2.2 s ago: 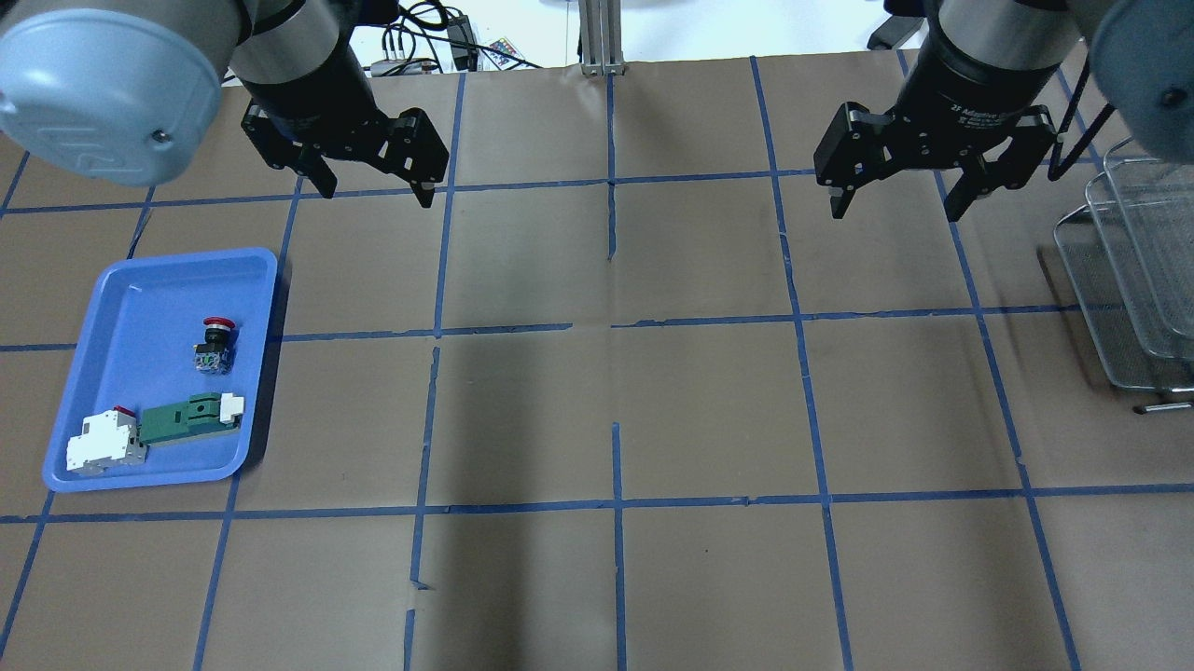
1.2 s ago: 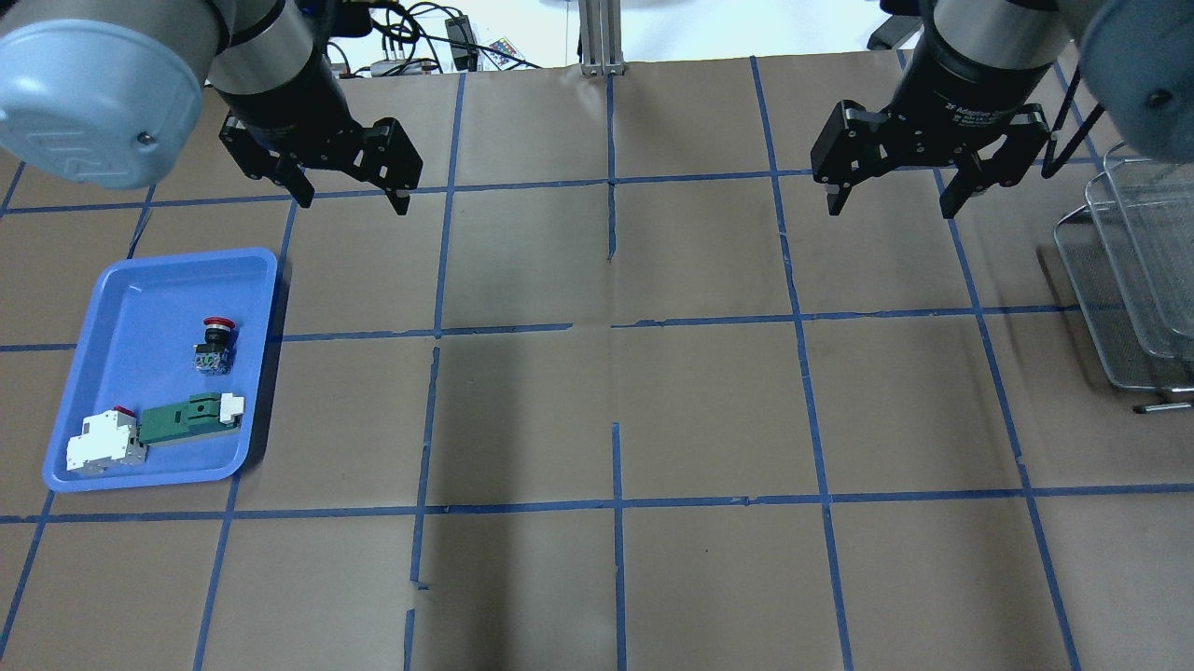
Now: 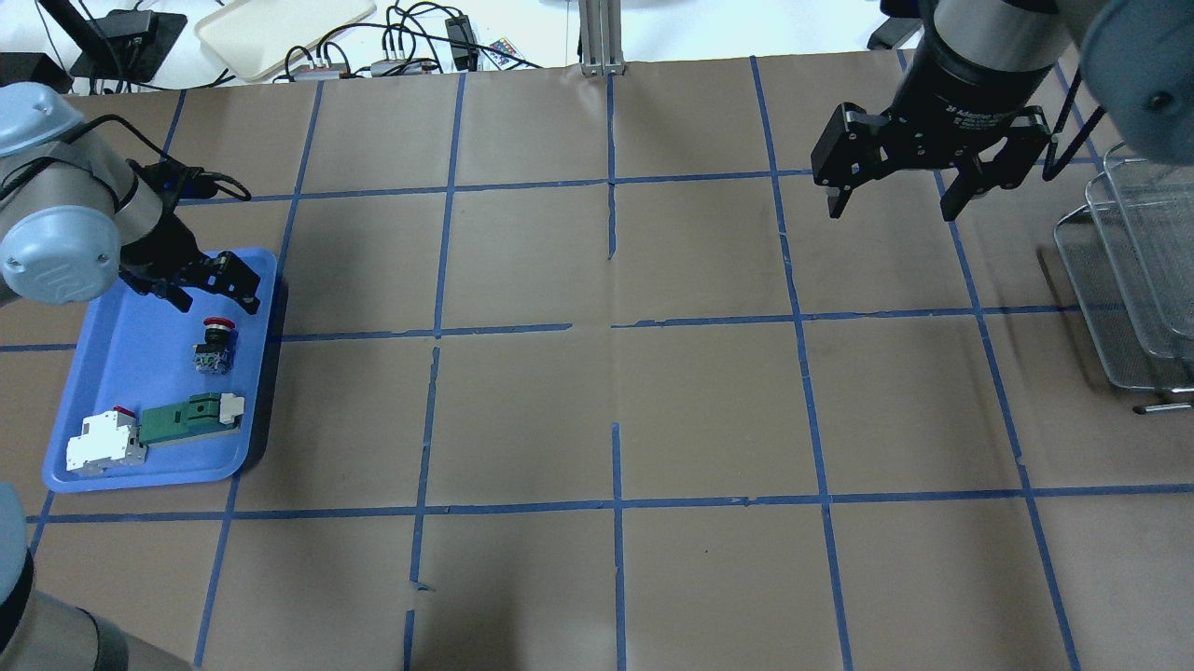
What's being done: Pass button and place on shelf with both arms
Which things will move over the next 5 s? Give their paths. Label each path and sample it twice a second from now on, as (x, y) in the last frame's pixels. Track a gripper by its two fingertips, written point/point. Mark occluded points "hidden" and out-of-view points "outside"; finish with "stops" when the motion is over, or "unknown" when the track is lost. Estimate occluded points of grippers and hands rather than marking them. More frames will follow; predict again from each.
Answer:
red-capped push button: (215, 345) (215, 345) (215, 344) (215, 314) (268, 256) (394, 197) (518, 195) (634, 200) (725, 209) (776, 207) (794, 197)
robot's left gripper: (194, 306)/(257, 307) (180, 350)/(238, 353) (199, 369)/(245, 372) (200, 346)/(224, 352) (238, 267)/(251, 285) (375, 206)/(379, 230) (514, 198)/(511, 225) (625, 201)/(616, 231) (716, 206)/(703, 238) (778, 204)/(762, 239) (783, 195)/(768, 231)
robot's right gripper: (838, 211)/(943, 214) (838, 217)/(942, 219) (838, 217)/(942, 220) (838, 218)/(942, 220) (838, 217)/(942, 219) (847, 214)/(948, 208) (914, 216)/(1001, 189) (917, 210)/(968, 176) (893, 217)/(900, 152) (873, 248)/(858, 171) (878, 233)/(867, 138)

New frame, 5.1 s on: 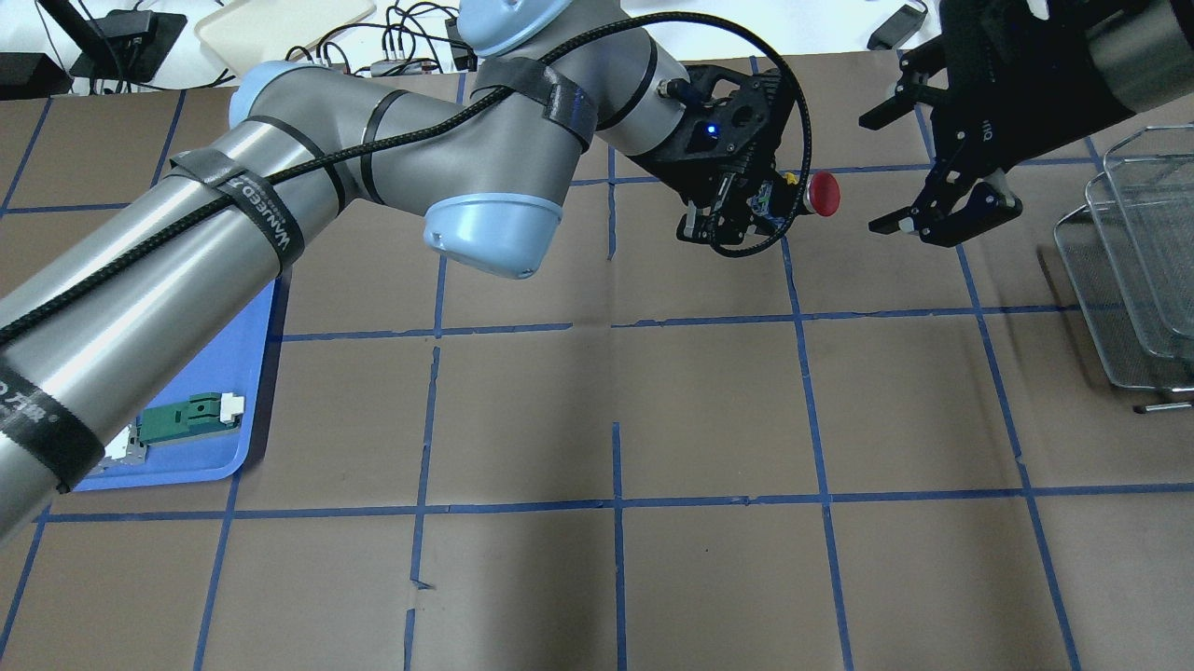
red-capped push button: (797, 196) (797, 192) (800, 194) (799, 198) (800, 199) (799, 199) (799, 198) (805, 189) (825, 189) (955, 191) hidden
robot's left gripper: (783, 195)/(769, 231) (786, 190)/(772, 227) (789, 193)/(775, 230) (788, 198)/(774, 235) (789, 200)/(775, 237) (788, 201)/(775, 238) (787, 201)/(774, 238) (788, 189)/(769, 246) (774, 156)/(749, 245) (667, 134)/(677, 216) (543, 146)/(589, 208)
robot's right gripper: (874, 227)/(865, 131) (845, 242)/(845, 142) (839, 255)/(839, 156) (831, 252)/(831, 152) (824, 250)/(826, 151) (815, 244)/(818, 157) (805, 217)/(807, 173) (810, 206)/(812, 161) (819, 205)/(821, 161) (953, 200)/(958, 158) (1144, 173)/(1147, 133)

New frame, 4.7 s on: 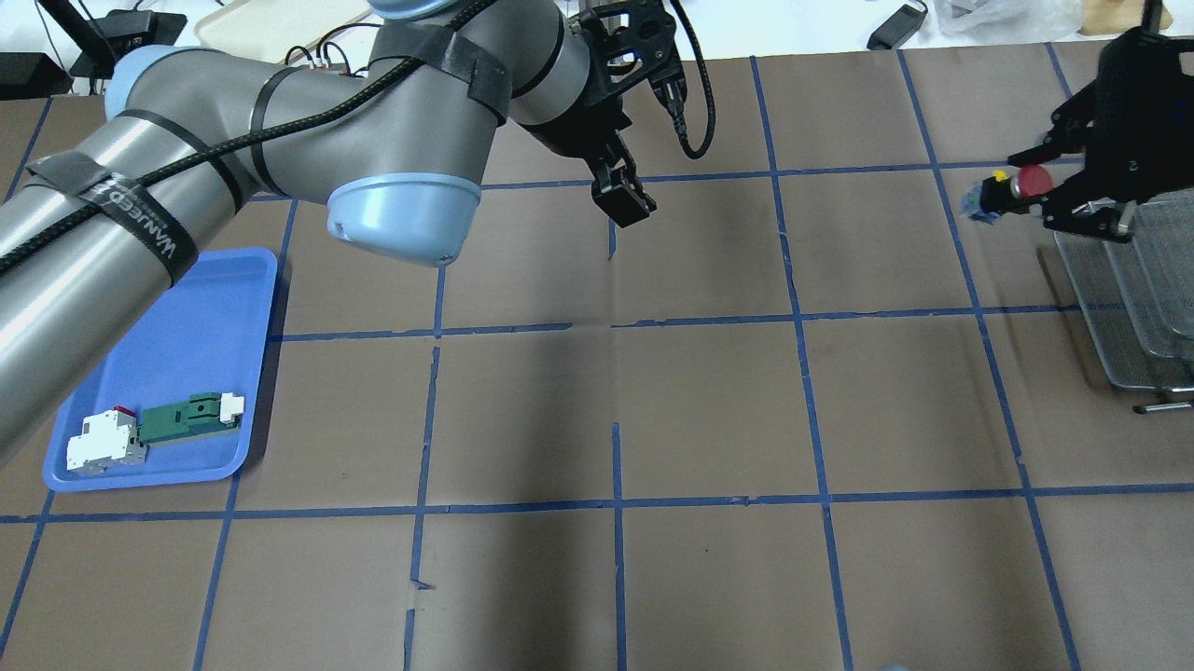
robot's left gripper: (623, 132)/(647, 208) (508, 157)/(563, 210) (411, 200)/(487, 224) (329, 226)/(414, 243) (291, 240)/(382, 251) stops
robot's right gripper: (1013, 201)/(1017, 161) outside outside outside outside outside (1147, 195)/(1173, 123) (970, 177)/(1018, 109) (812, 155)/(897, 117) (799, 186)/(896, 173) (836, 208)/(938, 209)

